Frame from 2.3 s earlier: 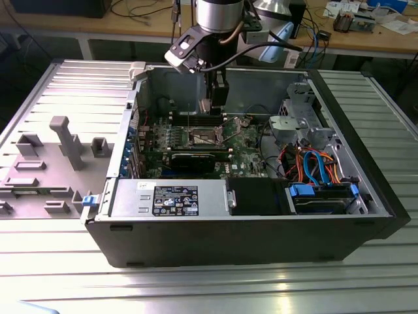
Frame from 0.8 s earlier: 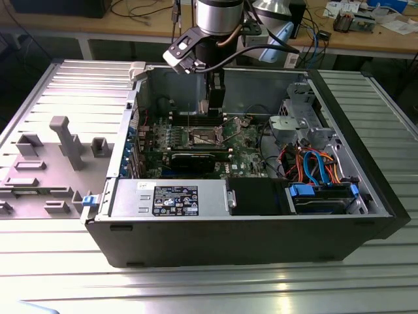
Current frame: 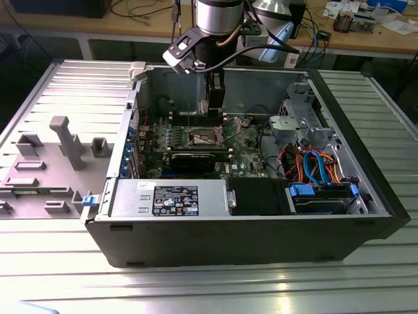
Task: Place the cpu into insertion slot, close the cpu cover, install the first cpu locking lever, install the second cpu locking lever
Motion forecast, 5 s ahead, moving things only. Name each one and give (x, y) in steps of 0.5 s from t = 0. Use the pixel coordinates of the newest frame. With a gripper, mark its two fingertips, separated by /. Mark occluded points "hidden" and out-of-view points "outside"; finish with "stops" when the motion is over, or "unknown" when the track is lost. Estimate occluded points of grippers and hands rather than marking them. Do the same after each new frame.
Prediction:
silver CPU chip: (210, 107) (210, 107) (210, 108) (210, 111) (210, 113) (210, 114) (210, 115) (210, 116) (210, 117) stops
gripper: (212, 115)/(211, 102) (212, 116)/(211, 102) (212, 117)/(211, 104) (211, 120)/(210, 106) (212, 121)/(211, 108) (212, 122)/(211, 109) (212, 123)/(211, 110) (213, 124)/(212, 111) (213, 124)/(212, 111) (213, 126)/(212, 113) (212, 128)/(211, 115)

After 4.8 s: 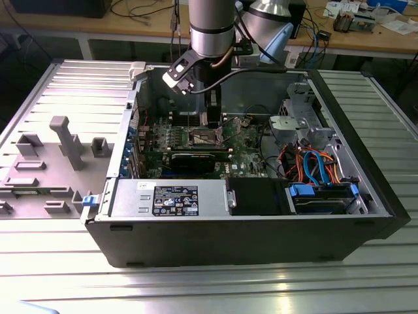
silver CPU chip: (210, 119) (210, 120) (209, 121) (209, 123) (208, 123) (208, 124) (208, 124) (207, 126) (206, 128) (206, 130) (205, 132)
gripper: (213, 128)/(212, 114) (212, 129)/(211, 116) (212, 130)/(211, 116) (211, 131)/(210, 118) (211, 132)/(210, 118) (211, 132)/(210, 118) (211, 132)/(210, 118) (210, 134)/(209, 121) (208, 136)/(207, 123) (207, 138)/(207, 125) (206, 140)/(205, 127)

